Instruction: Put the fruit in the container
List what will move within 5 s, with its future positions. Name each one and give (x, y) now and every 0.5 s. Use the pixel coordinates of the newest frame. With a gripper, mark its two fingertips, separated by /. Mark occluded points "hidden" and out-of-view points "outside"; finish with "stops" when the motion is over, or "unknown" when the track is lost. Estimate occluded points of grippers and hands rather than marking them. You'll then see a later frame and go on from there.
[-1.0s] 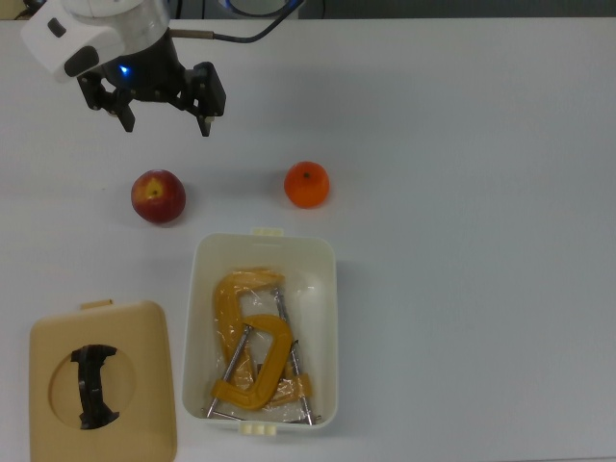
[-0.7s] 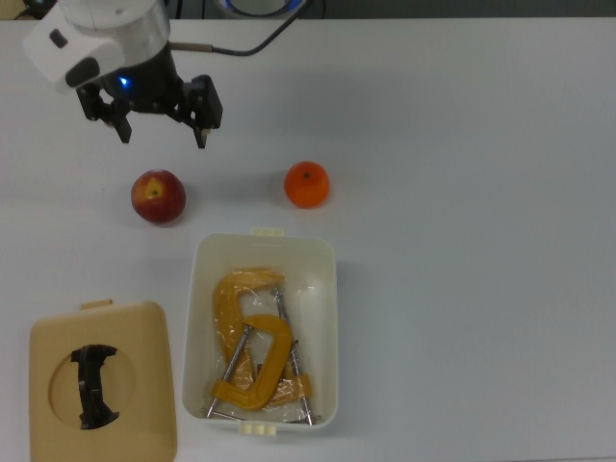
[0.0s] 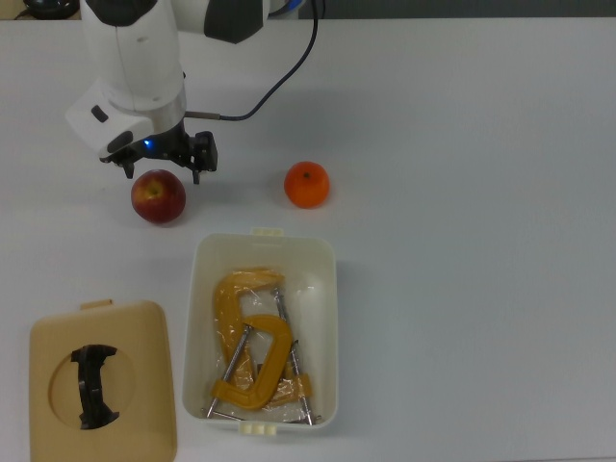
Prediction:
red apple: (158, 196) (160, 196) (160, 195) (158, 189) (176, 192) (225, 251) (234, 292) stops
gripper: (135, 175)/(196, 180) (135, 194)/(193, 198) (135, 195)/(185, 198) (130, 189)/(182, 194) (139, 175)/(198, 182) (206, 246)/(261, 260) (199, 239)/(263, 257) (255, 174)/(316, 183) (275, 183)/(330, 188) (283, 181)/(336, 184) (286, 187)/(330, 190)

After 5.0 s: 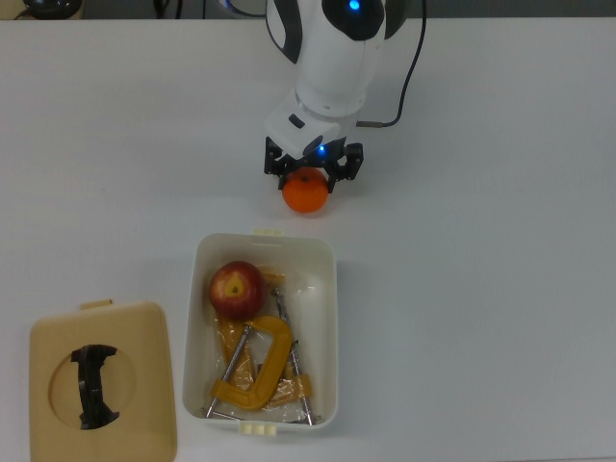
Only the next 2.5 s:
orange: (305, 190) (269, 203) (255, 261) (287, 306) (304, 291) (304, 291)
gripper: (286, 187)/(330, 190) (246, 198)/(298, 207) (234, 249)/(285, 262) (225, 253)/(287, 272) (223, 233)/(285, 253) (221, 146)/(287, 156)

